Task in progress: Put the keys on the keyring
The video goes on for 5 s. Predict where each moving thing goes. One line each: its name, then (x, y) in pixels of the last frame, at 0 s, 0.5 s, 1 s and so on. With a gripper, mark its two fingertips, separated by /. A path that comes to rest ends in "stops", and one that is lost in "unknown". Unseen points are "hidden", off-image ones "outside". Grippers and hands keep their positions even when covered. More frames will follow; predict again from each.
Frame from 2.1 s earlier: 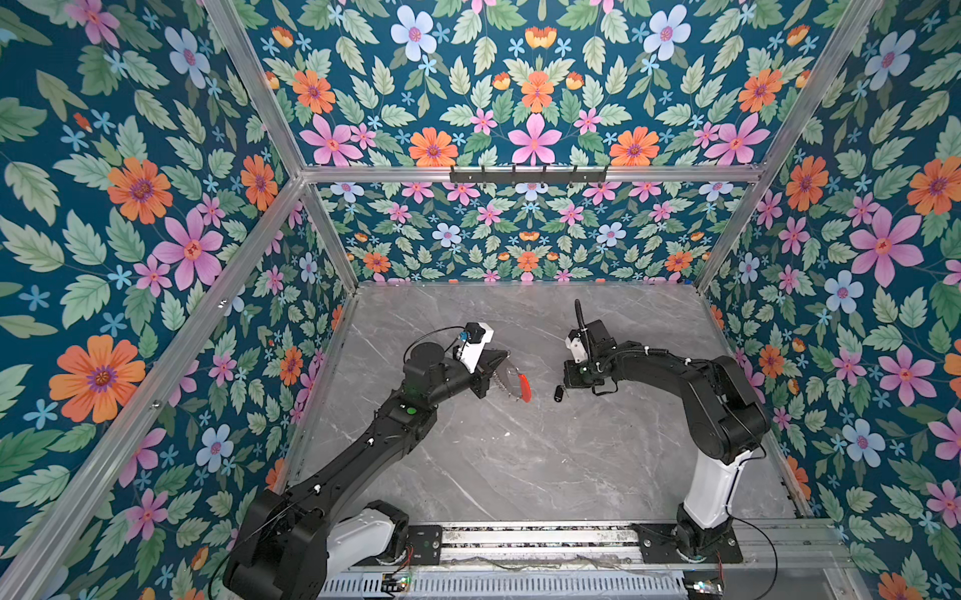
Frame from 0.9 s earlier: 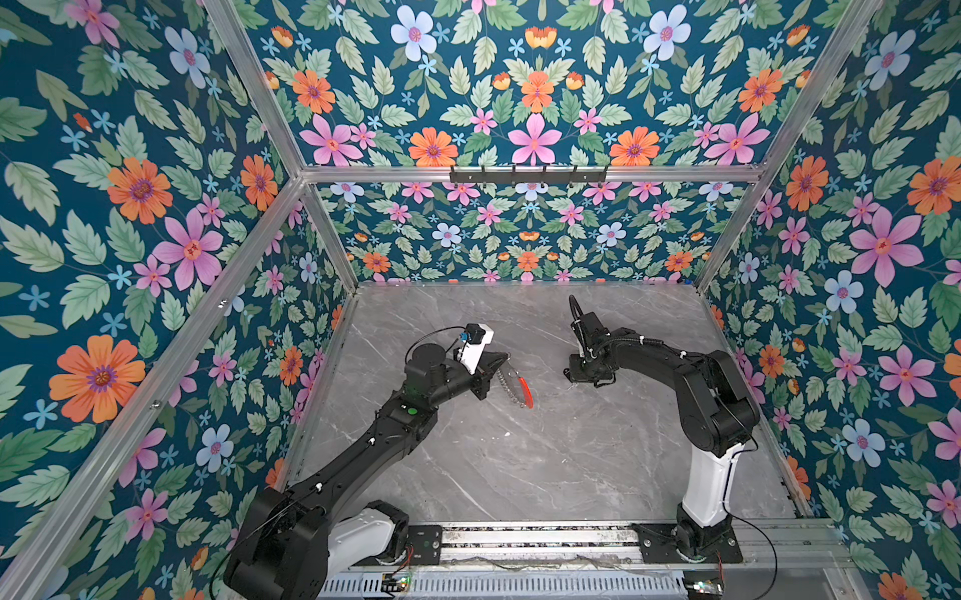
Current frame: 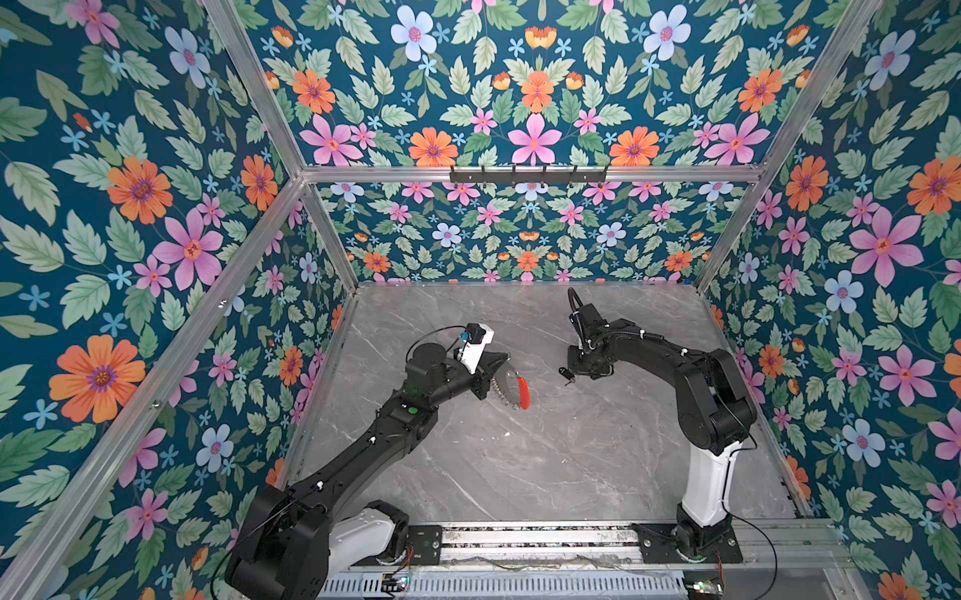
large metal keyring with red handle: (510, 385) (514, 385) (514, 385) (510, 387) (514, 386) (530, 381) (532, 366) (535, 367) (530, 372) (532, 378) (526, 382)
key with black tag: (566, 375) (566, 375) (566, 375) (566, 375) (571, 366) (569, 347) (547, 342) (542, 334) (574, 354) (575, 391) (572, 376)
robot's left gripper: (508, 357)/(508, 357) (506, 358)/(507, 358) (506, 358)/(507, 359) (506, 359)/(507, 360) (509, 359)/(509, 359) (525, 353)/(525, 354) (532, 335)/(532, 335) (535, 334)/(535, 335) (528, 343)/(529, 344) (526, 349)/(527, 349) (526, 352)/(526, 353)
robot's right gripper: (575, 371)/(583, 372) (578, 379)/(585, 384) (576, 380)/(579, 383) (575, 379)/(577, 380) (582, 360)/(582, 360) (574, 343)/(574, 343) (555, 337)/(555, 337) (548, 328)/(548, 328) (572, 349)/(572, 349) (577, 387)/(577, 387) (572, 376)/(572, 376)

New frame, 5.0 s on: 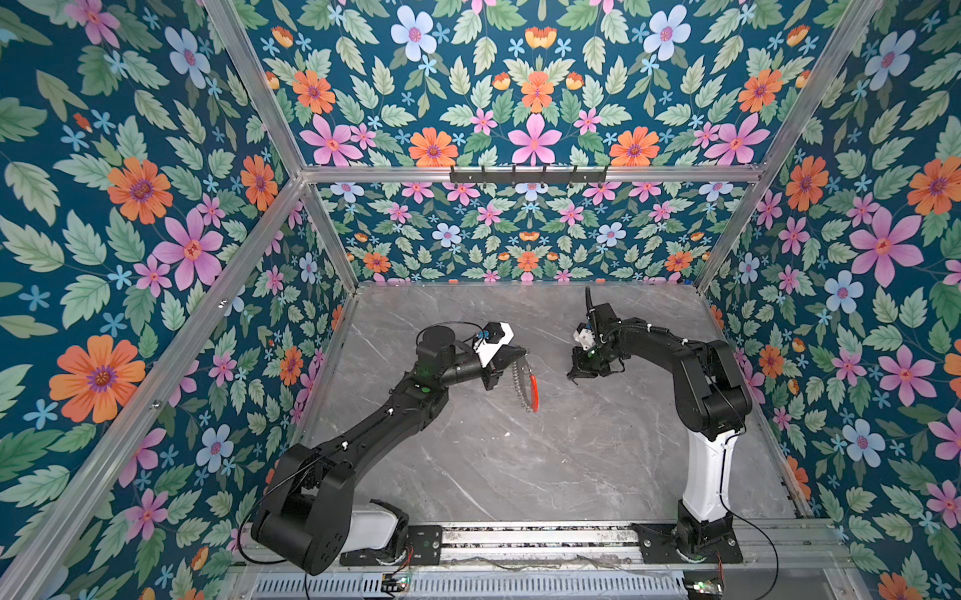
key with black tag: (572, 376) (577, 376) (577, 376) (577, 376) (577, 376) (576, 377) (572, 373) (559, 349) (554, 342) (544, 348) (540, 348)
robot's right gripper: (572, 376)/(572, 376) (573, 372)/(576, 373) (573, 374)/(579, 375) (572, 372)/(578, 373) (570, 373)/(575, 373) (571, 376)/(574, 376) (573, 375)/(573, 375) (563, 348)/(563, 348) (556, 333)/(556, 333) (547, 340)/(547, 340) (542, 341)/(542, 341)

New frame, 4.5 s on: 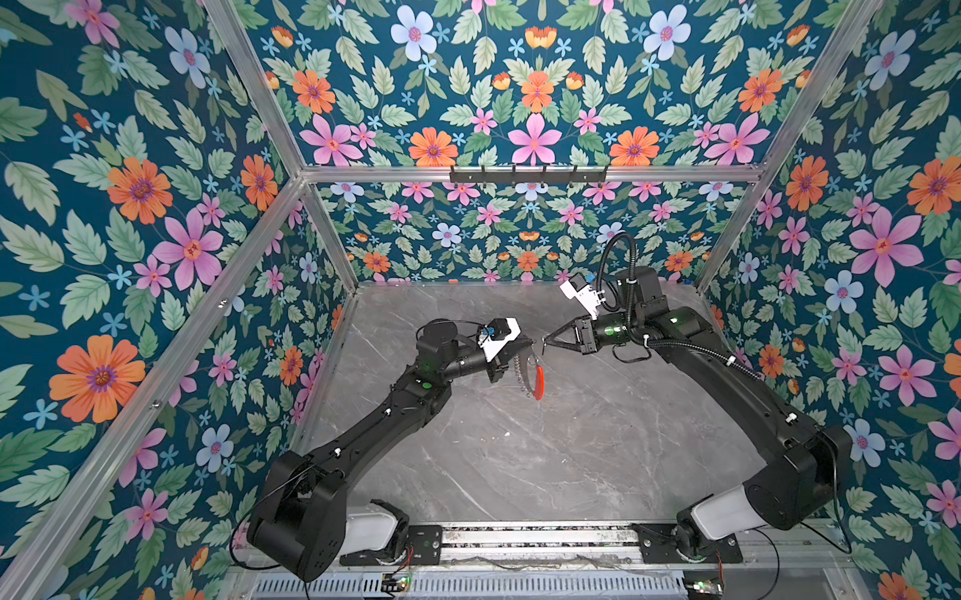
large metal keyring with red handle: (530, 371) (532, 371) (534, 371) (528, 372) (530, 373) (531, 372) (528, 369) (529, 369) (539, 363) (538, 354) (532, 344)
key with black tag: (544, 348) (540, 348) (536, 348) (532, 350) (533, 353) (535, 354) (535, 354) (537, 352) (539, 340) (540, 333) (543, 325)
robot's left gripper: (533, 343)/(533, 343) (534, 341)/(534, 341) (534, 341)/(534, 342) (532, 343)/(532, 344) (531, 343)/(531, 344) (532, 341)/(532, 341) (535, 337)/(535, 338) (534, 332)/(534, 333) (535, 327)/(535, 327) (531, 316)/(531, 316) (535, 302)/(535, 302)
robot's right gripper: (547, 340)/(547, 340) (542, 341)/(542, 341) (539, 340)/(539, 340) (537, 339)/(537, 339) (540, 342)/(540, 342) (540, 344)/(540, 344) (534, 344)/(534, 344) (537, 339)/(539, 342) (553, 322)/(557, 323) (547, 312)/(548, 312) (538, 314)/(538, 314)

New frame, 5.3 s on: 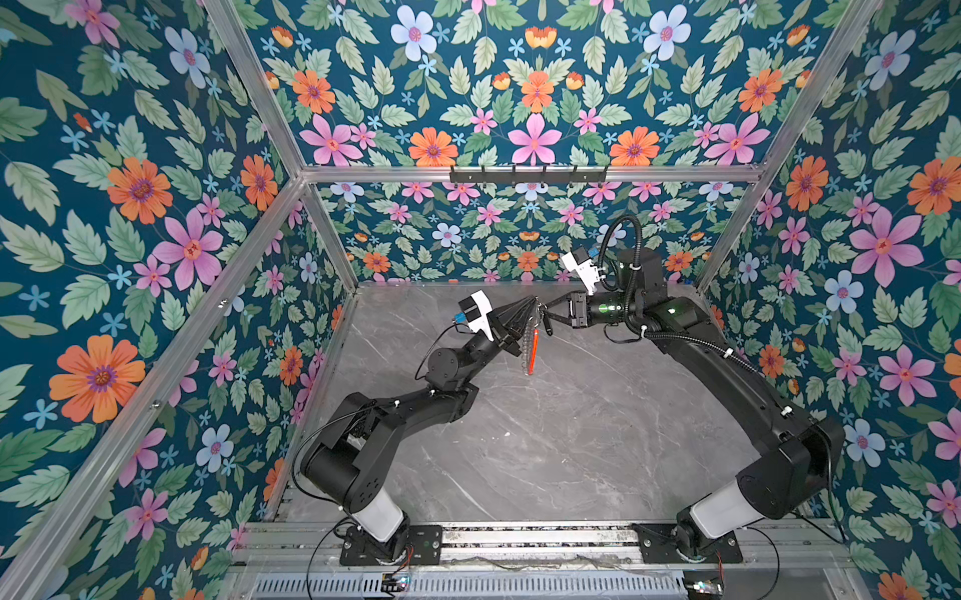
large metal keyring with red handle: (532, 339) (542, 333) (539, 327) (536, 321) (541, 339) (541, 346) (542, 360) (542, 360) (542, 359) (542, 358) (543, 348)
key with black tag: (547, 322) (545, 315) (544, 311) (544, 307) (544, 307) (553, 336) (554, 340) (554, 341) (553, 342) (553, 342) (553, 327)
robot's left gripper: (533, 297)/(534, 298) (534, 295)/(534, 296) (535, 288)/(535, 289) (535, 287)/(535, 287) (528, 292)/(533, 297) (537, 302)/(540, 311) (546, 316)/(547, 323) (548, 322)/(549, 327) (549, 325)/(550, 327) (549, 328)/(550, 328) (546, 313)/(546, 314)
robot's right gripper: (541, 310)/(541, 310) (558, 293)/(560, 292) (547, 294)/(547, 293) (541, 294)/(541, 294) (542, 295)/(542, 295) (548, 325)/(548, 325) (549, 331)/(549, 331) (549, 331)/(550, 331) (549, 331)/(549, 331) (548, 333)/(551, 331) (560, 320)/(567, 316)

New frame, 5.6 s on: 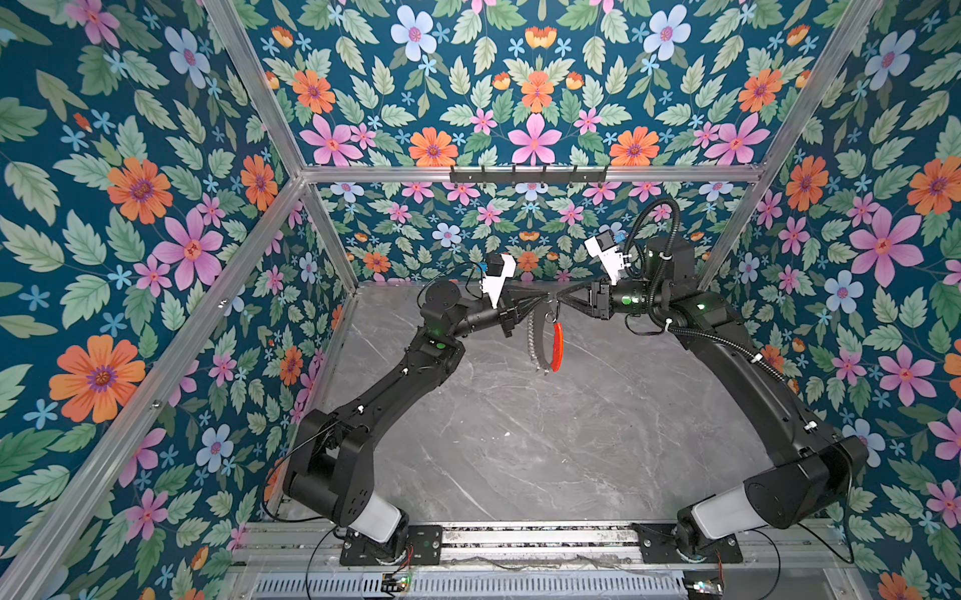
large metal keyring with red handle: (545, 334) (539, 332) (535, 322) (545, 320) (551, 326) (547, 322) (554, 325) (547, 322) (539, 336) (541, 355) (536, 361)
key with black tag: (553, 309) (549, 309) (547, 308) (553, 300) (556, 299) (554, 303) (557, 301) (554, 304) (547, 317) (547, 335) (544, 341)
robot's left gripper: (547, 294)/(547, 294) (547, 286)/(547, 286) (546, 284)/(546, 284) (545, 284)/(546, 284) (547, 284)/(547, 285) (548, 283)/(548, 283) (549, 281)/(549, 282) (549, 282)/(549, 282) (538, 291)/(546, 303) (537, 317)/(539, 324) (541, 320)/(543, 329)
robot's right gripper: (558, 295)/(562, 293) (552, 296)/(553, 295) (547, 297)/(548, 296) (563, 289)/(568, 286) (559, 282)/(560, 281) (557, 286)/(558, 286) (556, 286)/(557, 285) (555, 288)/(555, 288) (547, 298)/(547, 297) (548, 326)/(548, 326) (544, 330)/(544, 330)

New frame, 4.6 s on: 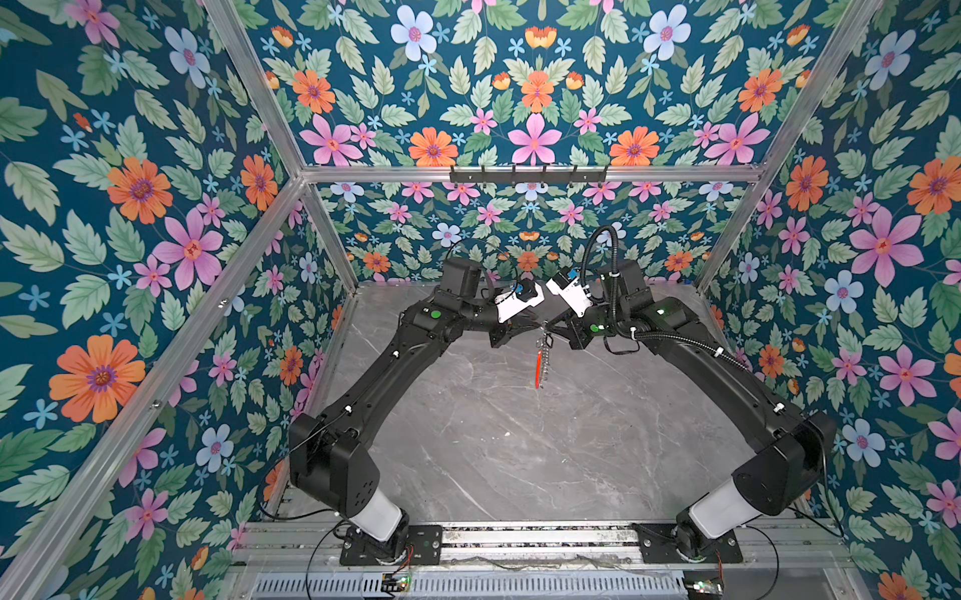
large metal keyring with red handle: (542, 358) (535, 361) (535, 361) (535, 361) (537, 352) (537, 341) (536, 333) (531, 328) (525, 320) (535, 330) (535, 333)
key with black tag: (548, 339) (544, 342) (544, 341) (543, 341) (545, 332) (547, 320) (548, 312) (542, 308) (539, 312) (552, 315) (548, 313)
robot's left gripper: (539, 319)/(541, 326) (541, 319)/(543, 329) (542, 321)/(543, 330) (543, 327)/(543, 328) (542, 324)/(542, 324) (542, 298)/(542, 299) stops
robot's right gripper: (548, 327)/(548, 327) (543, 329)/(543, 329) (542, 328)/(542, 328) (541, 329)/(541, 329) (557, 317)/(564, 311) (551, 309)/(554, 306) (549, 305)/(551, 303) (549, 302)/(549, 301) (543, 305)/(543, 305) (556, 307)/(559, 304) (557, 299)/(559, 297)

